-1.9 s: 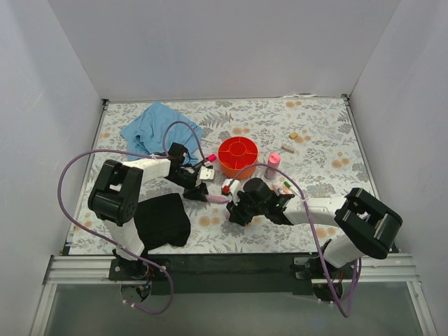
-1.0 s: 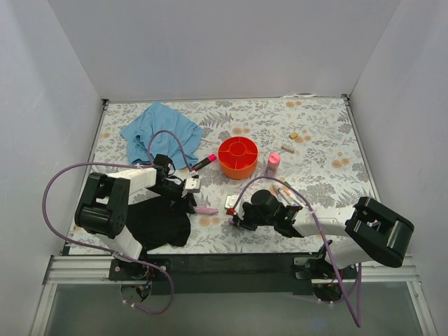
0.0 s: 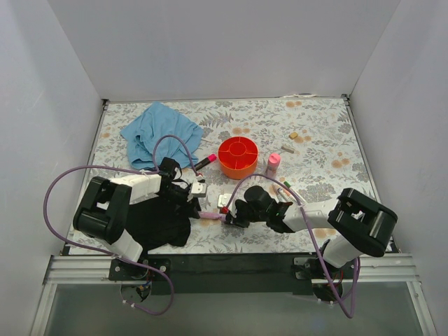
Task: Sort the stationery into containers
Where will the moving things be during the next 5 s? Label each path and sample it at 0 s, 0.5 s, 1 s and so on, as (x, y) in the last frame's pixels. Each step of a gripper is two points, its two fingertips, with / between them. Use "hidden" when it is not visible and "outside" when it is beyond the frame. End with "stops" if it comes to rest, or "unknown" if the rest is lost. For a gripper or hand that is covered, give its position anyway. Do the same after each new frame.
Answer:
pale purple highlighter: (213, 216) (213, 215) (216, 217) (218, 219) (218, 218) (212, 221) (213, 184) (246, 133) (260, 122) hidden hidden
robot's left gripper: (201, 212)/(201, 217) (202, 211)/(201, 216) (206, 214)/(205, 219) (208, 215)/(208, 220) (213, 215)/(214, 219) (218, 204)/(219, 214) (195, 134)/(209, 150) (171, 133)/(190, 142) (161, 138)/(181, 146) (159, 143)/(179, 151) (158, 146)/(178, 153)
robot's right gripper: (225, 220)/(226, 216) (225, 218)/(226, 214) (226, 221)/(226, 217) (225, 220)/(226, 216) (224, 219)/(224, 214) (225, 221)/(225, 217) (226, 186)/(225, 181) (259, 114)/(257, 110) (274, 116)/(271, 112) (271, 124)/(268, 121) (267, 129)/(264, 126)

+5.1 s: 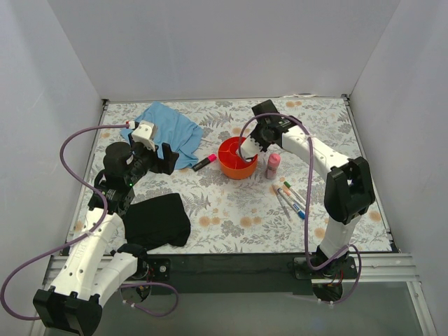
black highlighter with pink cap: (204, 162) (204, 162) (204, 162) (204, 162) (204, 162) (204, 162) (205, 162) (204, 152) (206, 120) (246, 121) (255, 126)
robot's left gripper: (158, 146)/(178, 153) (159, 150)/(179, 156) (159, 152)/(179, 158) (160, 153)/(180, 160) (175, 157)/(191, 168) (191, 152)/(200, 160) (204, 158)/(213, 168) (210, 157)/(213, 160) (210, 104)/(216, 107) (253, 109)/(256, 111) (258, 115)/(260, 118)
robot's right gripper: (267, 129)/(264, 126) (268, 121)/(264, 117) (269, 127)/(266, 123) (266, 135)/(263, 132) (262, 134)/(253, 125) (272, 118)/(273, 103) (276, 136)/(279, 122) (282, 145)/(287, 131) (285, 144)/(294, 133) (289, 141)/(302, 132) (291, 140)/(304, 132)

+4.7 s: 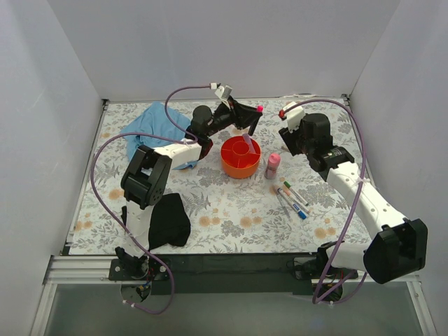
black highlighter with pink cap: (255, 120) (255, 131) (254, 140) (253, 144) stops
pink-capped tube: (272, 166) (272, 166) (272, 166) (272, 166) (272, 166) (272, 166) (272, 166) (273, 165) (275, 163) (254, 139) (243, 134)
robot's left gripper: (258, 110)/(261, 112) (258, 123)/(261, 125) (259, 128)/(262, 132) (253, 118)/(259, 127) (204, 99)/(221, 113) (196, 124)/(213, 134) (195, 124)/(213, 134) (195, 123)/(212, 134) (195, 125)/(212, 135) (192, 127)/(210, 137) (183, 124)/(202, 132)
robot's right gripper: (291, 141)/(304, 132) (291, 141)/(304, 132) (289, 144)/(301, 136) (288, 136)/(300, 128) (280, 154)/(295, 142) (269, 163)/(280, 148) (266, 163)/(275, 151) (268, 164)/(276, 153) (271, 163)/(276, 156) (251, 127)/(256, 116) (237, 135)/(241, 125)

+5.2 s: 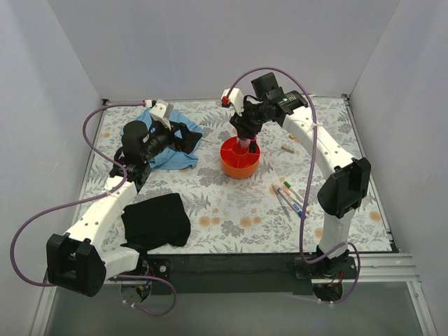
pink-capped tube: (244, 139) (242, 143) (238, 146) stops
long beige eraser: (288, 148) (288, 148) (288, 148) (288, 148) (288, 148) (288, 148) (286, 144) (276, 120) (252, 135) (246, 149) (251, 157)
robot's left gripper: (183, 125)/(202, 133) (182, 124)/(201, 132) (181, 125)/(200, 133) (176, 123)/(196, 130) (177, 128)/(196, 134) (178, 128)/(197, 133) (179, 128)/(197, 134) (175, 125)/(195, 131) (172, 123)/(192, 129) (170, 125)/(190, 131) (169, 126)/(189, 131)
robot's right gripper: (238, 136)/(242, 126) (237, 141)/(240, 130) (234, 138)/(240, 124) (288, 127)/(297, 117) (288, 146)/(293, 137) (288, 149)/(292, 141) (289, 150)/(289, 150) (272, 113)/(272, 113) (240, 126)/(240, 126) (252, 152)/(252, 152) (255, 158)/(255, 158)

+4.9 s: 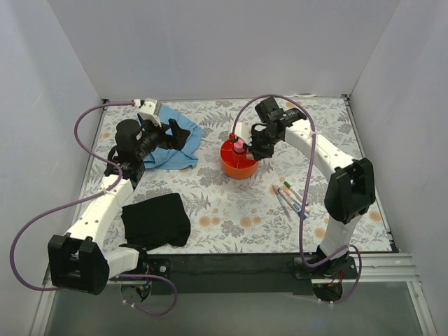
long beige eraser: (251, 157) (248, 160) (248, 163) stops
robot's right gripper: (255, 158)/(255, 158) (250, 164)/(250, 160) (261, 151)/(262, 141) (285, 135)/(292, 129) (286, 131)/(295, 124) (288, 139)/(296, 133) (290, 138)/(298, 132) (293, 135)/(295, 134) (286, 121)/(288, 119) (246, 154)/(247, 152) (245, 161)/(245, 158)

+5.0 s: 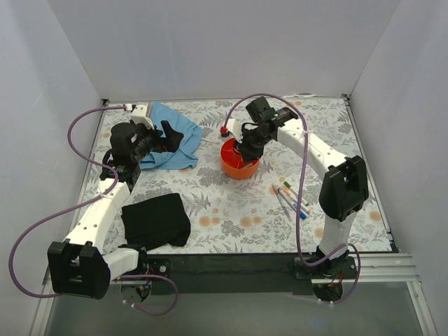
thin grey pen: (283, 205) (283, 205) (283, 205) (283, 205) (283, 205) (282, 205) (283, 198) (272, 149) (230, 121) (224, 118) (218, 119)
robot's left gripper: (163, 131)/(183, 134) (162, 133)/(182, 135) (162, 133)/(182, 135) (163, 134)/(183, 136) (162, 136)/(182, 137) (164, 139)/(183, 139) (165, 139)/(184, 139) (165, 134)/(184, 135) (170, 133)/(187, 133) (174, 130)/(191, 130) (186, 115)/(200, 114)
robot's right gripper: (245, 161)/(245, 158) (248, 169)/(250, 157) (266, 184)/(271, 172) (282, 200)/(286, 195) (277, 200)/(280, 197) (276, 198)/(280, 194) (281, 193)/(281, 193) (271, 137)/(271, 137) (228, 110)/(228, 110) (221, 112)/(221, 112) (217, 115)/(217, 115)

